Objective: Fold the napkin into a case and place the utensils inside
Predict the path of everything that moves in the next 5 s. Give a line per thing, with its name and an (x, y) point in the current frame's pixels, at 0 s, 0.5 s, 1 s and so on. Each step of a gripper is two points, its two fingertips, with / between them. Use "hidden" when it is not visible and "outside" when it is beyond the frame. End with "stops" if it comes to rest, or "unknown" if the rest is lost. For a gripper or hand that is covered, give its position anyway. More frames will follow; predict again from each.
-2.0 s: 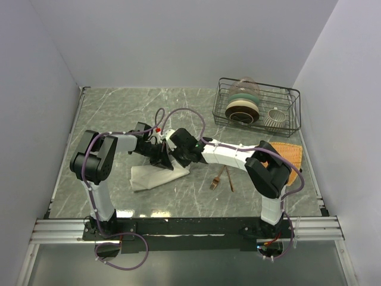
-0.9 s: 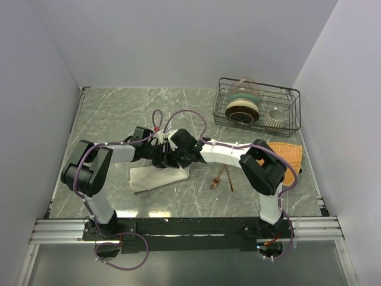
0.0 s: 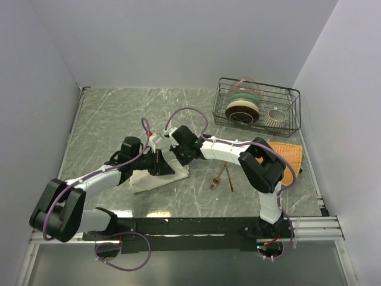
white cloth napkin: (158, 176) (158, 176) (158, 176) (158, 176) (158, 172) (158, 171) (158, 170) (158, 168) stops
robot's left gripper: (174, 172)/(174, 172) (180, 171)/(180, 171) (180, 166)/(180, 166) (176, 165)/(176, 165) (177, 165)/(177, 165) (177, 164)/(177, 164) (177, 160)/(177, 160) (178, 160)/(178, 160) (176, 155)/(177, 154) (170, 162)/(174, 161) (166, 156)/(169, 160)

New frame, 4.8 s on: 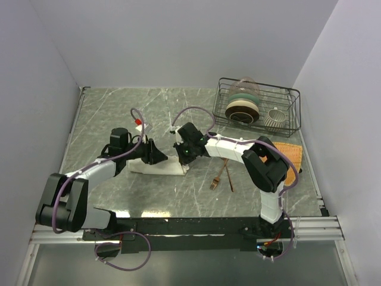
robot's left gripper: (164, 155)/(168, 158) (172, 163)/(174, 165) (177, 166)/(178, 166) (179, 164)/(180, 164) (179, 164)/(180, 164) (179, 164)/(179, 163) (177, 160)/(178, 159) (177, 158)/(178, 158) (175, 157)/(177, 155) (176, 161)/(176, 161) (178, 162)/(178, 162)

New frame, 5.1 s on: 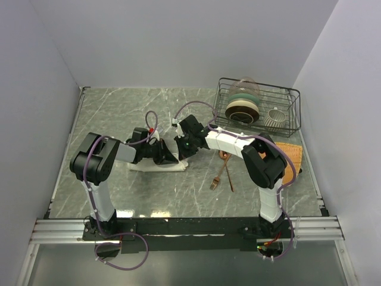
white cloth napkin: (158, 163) (158, 163) (157, 161) (156, 160) (156, 161) (157, 159) (158, 157) stops
robot's left gripper: (178, 162)/(178, 162) (178, 162)/(178, 162) (169, 153)/(171, 151) (133, 141)/(138, 146) (143, 157)/(146, 163) (147, 160)/(147, 160) (150, 155)/(150, 155) (152, 157)/(152, 157) (153, 149)/(153, 149) (153, 153)/(153, 153) (154, 155)/(154, 155)
robot's right gripper: (180, 159)/(180, 159) (180, 160)/(180, 160) (180, 160)/(180, 160) (180, 160)/(180, 160) (179, 159)/(179, 159) (179, 158)/(179, 158) (180, 154)/(180, 154) (181, 152)/(181, 152) (182, 151)/(182, 151) (182, 149)/(182, 148) (179, 144)/(184, 137)

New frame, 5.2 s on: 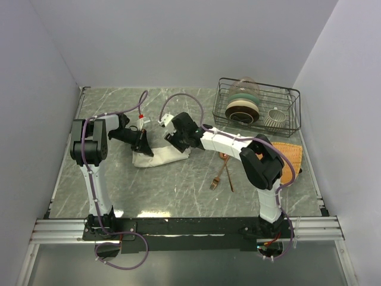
robot's right gripper: (178, 147)/(184, 139) (182, 147)/(182, 146) (182, 145)/(182, 145) (175, 144)/(179, 138) (180, 143)/(184, 139) (179, 148)/(181, 145) (180, 147)/(180, 147) (180, 151)/(180, 151) (175, 148)/(178, 142) (165, 154)/(166, 153) (165, 156)/(166, 156)

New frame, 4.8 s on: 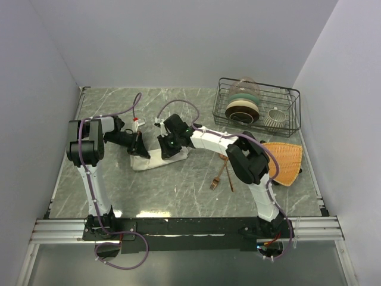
robot's left gripper: (150, 157)/(150, 157) (136, 145)/(139, 144) (158, 148)/(158, 148) (160, 151)/(160, 151) (163, 153)/(163, 153) (163, 153)/(163, 153) (163, 153)/(163, 153) (163, 152)/(163, 152) (156, 149)/(157, 149) (145, 152)/(146, 152) (146, 161)/(147, 160)
robot's right gripper: (163, 158)/(164, 157) (165, 156)/(165, 156) (165, 156)/(165, 156) (165, 156)/(165, 156) (164, 156)/(167, 155) (176, 143)/(181, 141) (179, 144)/(181, 143) (180, 150)/(180, 150) (179, 150)/(180, 149) (174, 149)/(177, 147) (165, 152)/(167, 151)

